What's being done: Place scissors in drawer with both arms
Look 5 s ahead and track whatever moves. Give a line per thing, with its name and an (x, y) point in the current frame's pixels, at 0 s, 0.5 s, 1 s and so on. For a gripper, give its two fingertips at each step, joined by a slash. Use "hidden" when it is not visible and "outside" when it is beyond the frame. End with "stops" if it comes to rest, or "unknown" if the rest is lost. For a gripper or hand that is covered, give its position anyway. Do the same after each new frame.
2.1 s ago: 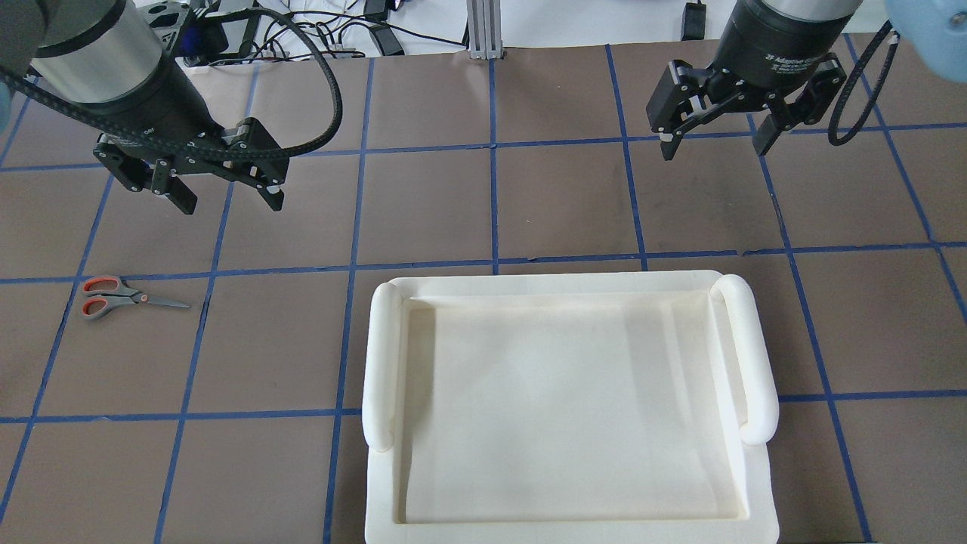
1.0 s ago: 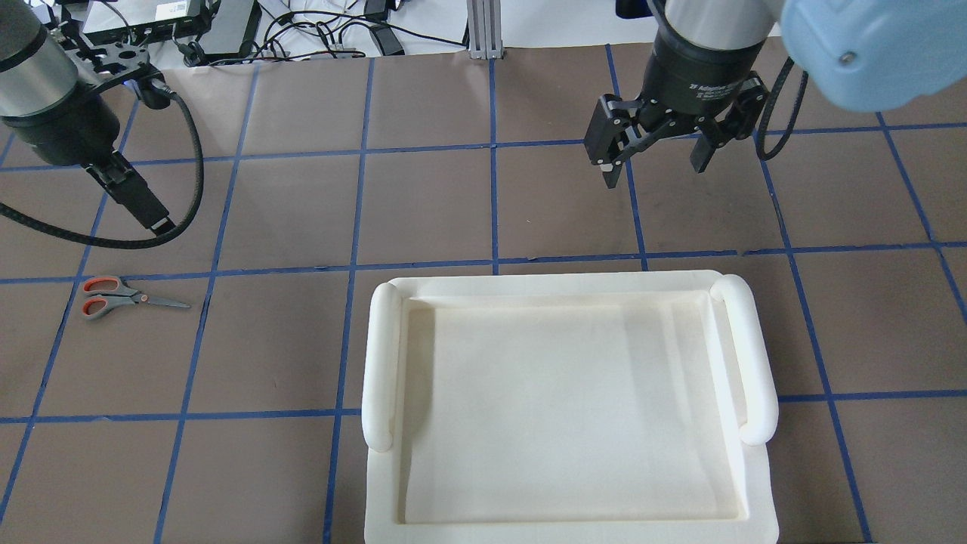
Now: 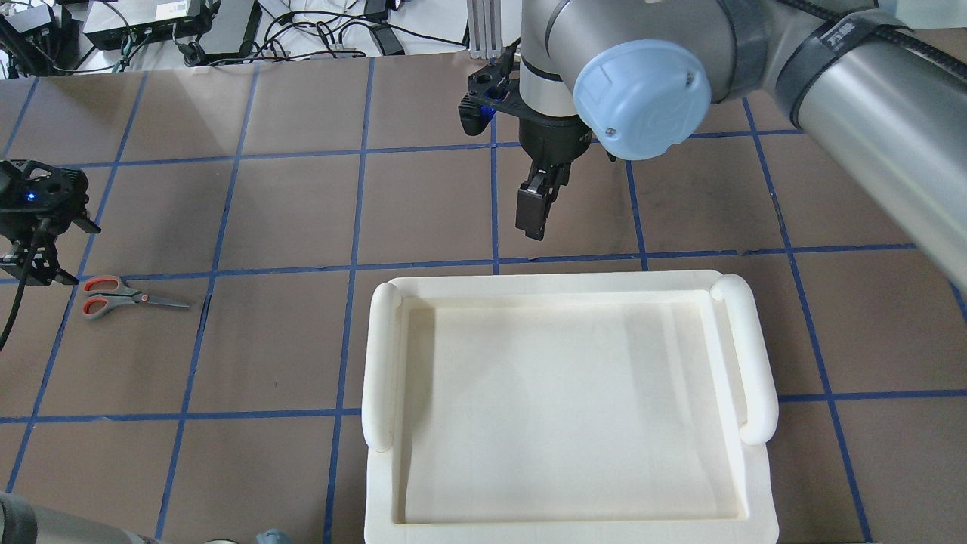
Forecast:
orange-handled scissors: (131, 298) (131, 298) (131, 298) (131, 298) (131, 297) (128, 295) (126, 293) (116, 279) (112, 267) (114, 262) (115, 258)
wooden drawer with white handle: hidden hidden hidden hidden hidden hidden hidden (544, 370) (542, 359) (539, 346) (537, 334)
robot's left gripper: (97, 236)/(77, 283) (108, 256)/(92, 299) (125, 275)/(109, 319) (135, 281)/(117, 327) (138, 282)/(123, 323) (137, 290)/(128, 312) (133, 289)/(126, 305) (123, 271)/(116, 287) (119, 256)/(111, 273) (121, 255)/(113, 272) (126, 251)/(118, 268)
robot's right gripper: (536, 234)/(561, 184) (542, 269)/(542, 222) (538, 271)/(531, 228) (540, 286)/(533, 245) (542, 297)/(538, 257) (540, 303)/(538, 262) (534, 300)/(532, 269) (534, 292)/(532, 267) (527, 269)/(525, 246) (528, 258)/(526, 235) (524, 245)/(522, 222)

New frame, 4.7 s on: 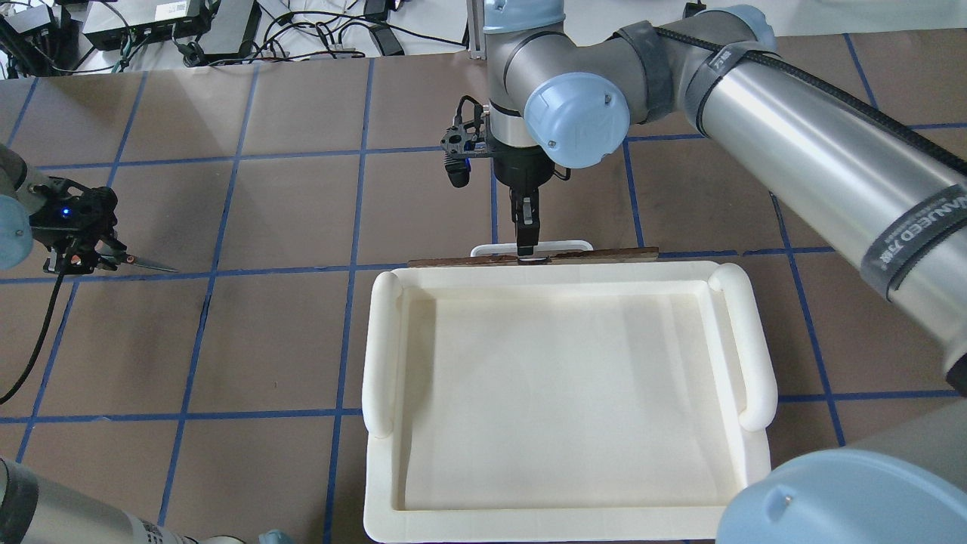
orange-handled scissors: (115, 260) (115, 257) (112, 246) (109, 235) (106, 226) (106, 218) (130, 208) (174, 196) (234, 190) (321, 207) (407, 224)
wooden drawer with white handle: (538, 340) (537, 328) (535, 317) (533, 304) (533, 289) (532, 279) stops
robot's left gripper: (124, 252)/(116, 269) (126, 250)/(118, 267) (124, 242)/(115, 259) (118, 223)/(108, 241) (117, 214)/(105, 233) (116, 212)/(105, 231) (143, 199)/(131, 219) (171, 191)/(159, 211) (243, 178)/(236, 199) (338, 190)/(337, 211) (426, 204)/(429, 224)
robot's right gripper: (526, 252)/(524, 229) (525, 238)/(523, 216) (524, 229)/(523, 207) (525, 218)/(523, 196) (523, 201)/(522, 180) (518, 188)/(517, 166) (519, 182)/(518, 160) (537, 147)/(546, 107) (604, 146)/(636, 95) (621, 169)/(686, 136) (648, 157)/(729, 136)

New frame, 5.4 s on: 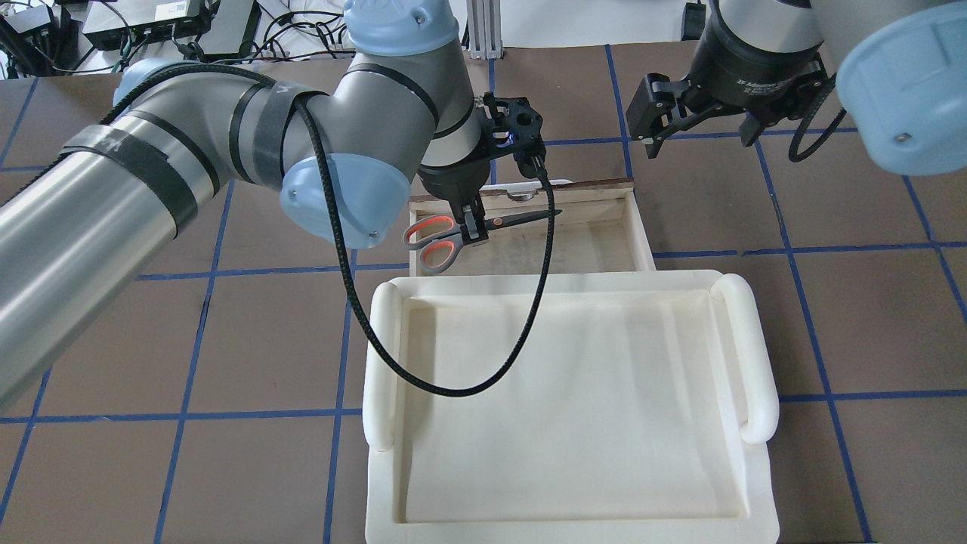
orange-handled scissors: (481, 239) (516, 250) (517, 261) (515, 270) stops
robot's left gripper: (474, 221)/(480, 241) (510, 240)/(516, 259) (513, 254)/(519, 273) (511, 252)/(519, 284) (489, 219)/(500, 273) (389, 183)/(415, 234) (294, 164)/(351, 196) (254, 185)/(329, 192) (214, 196)/(295, 198) stops
robot's right gripper: (653, 149)/(740, 138) (637, 148)/(723, 141) (634, 149)/(720, 143) (638, 148)/(725, 142) (645, 140)/(733, 135) (665, 134)/(752, 131) (667, 135)/(755, 133) (668, 138)/(756, 135) (667, 147)/(754, 144) stops

